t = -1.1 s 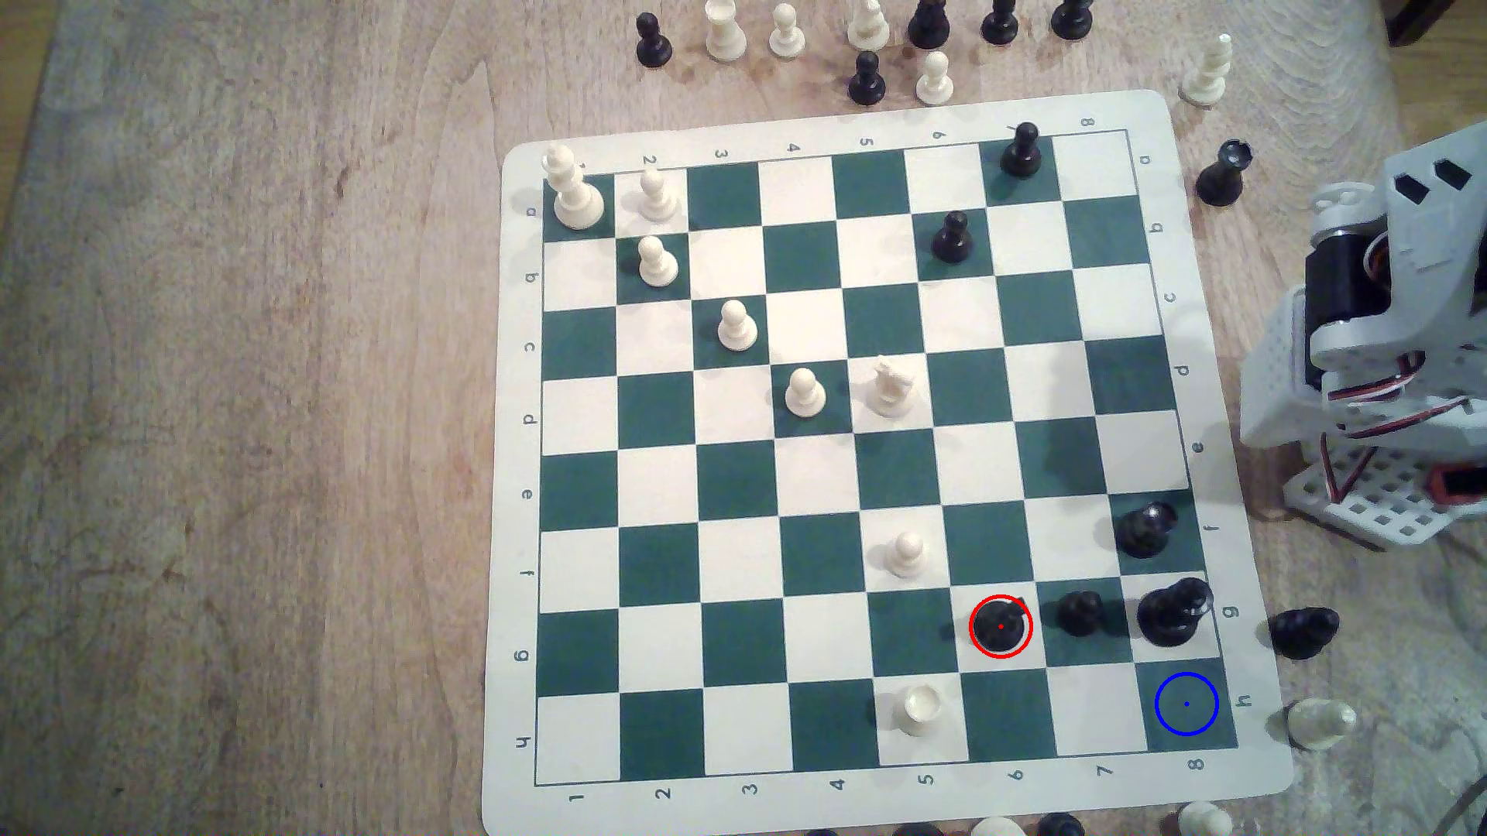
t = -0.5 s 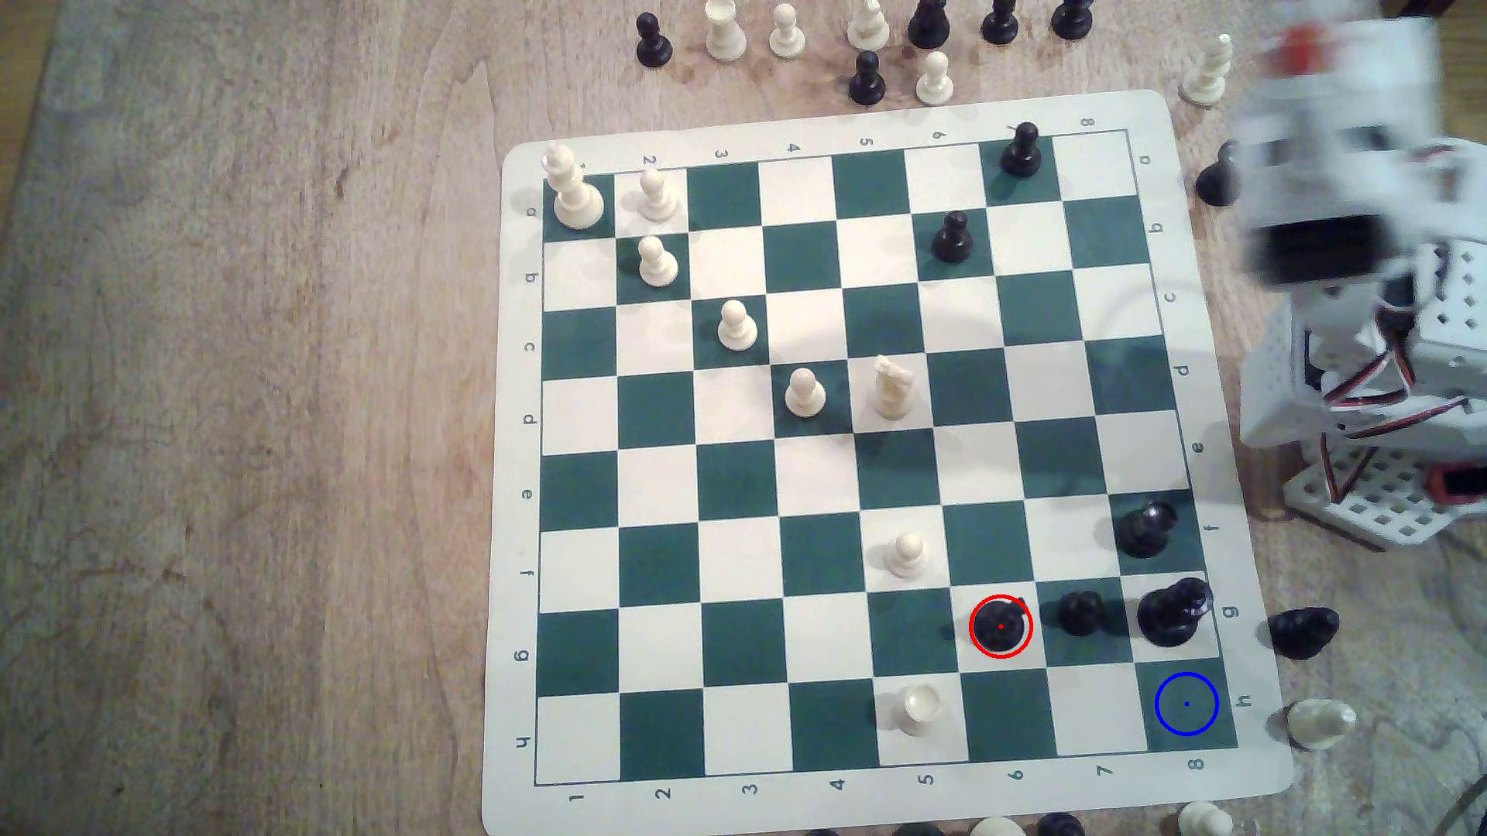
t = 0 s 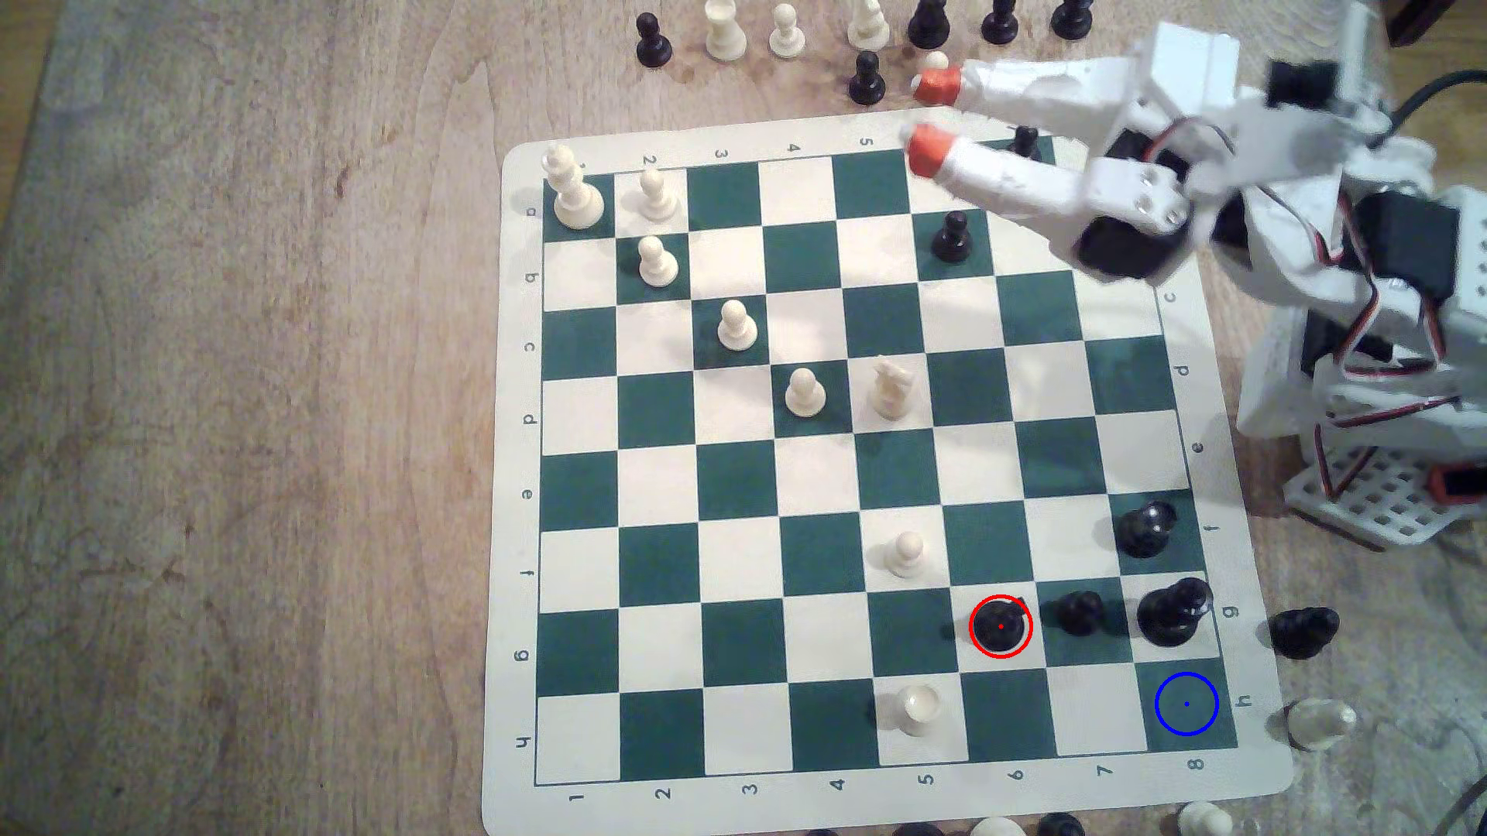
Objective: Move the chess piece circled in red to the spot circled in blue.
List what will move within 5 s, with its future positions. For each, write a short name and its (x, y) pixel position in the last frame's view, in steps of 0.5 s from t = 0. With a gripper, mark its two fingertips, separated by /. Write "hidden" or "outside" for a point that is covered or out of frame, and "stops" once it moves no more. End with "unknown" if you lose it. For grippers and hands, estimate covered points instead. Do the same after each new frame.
black chess knight: (1001, 625) (1001, 625) (1001, 625) (1001, 625) (1001, 625) (1001, 625) (1001, 625) (1029, 637) (1097, 669) (1180, 694) (1188, 699)
gripper: (925, 111)/(919, 126) (1014, 334)/(1050, 344) (1107, 511)/(1148, 491) (1066, 585)/(1095, 567) (1040, 607)/(1065, 591) (1018, 633)/(1039, 619) (1009, 631)/(1020, 623) (1030, 625)/(1035, 622) (1139, 678)/(1142, 673) (1216, 709)/(1218, 703) (1229, 725)/(1230, 719)

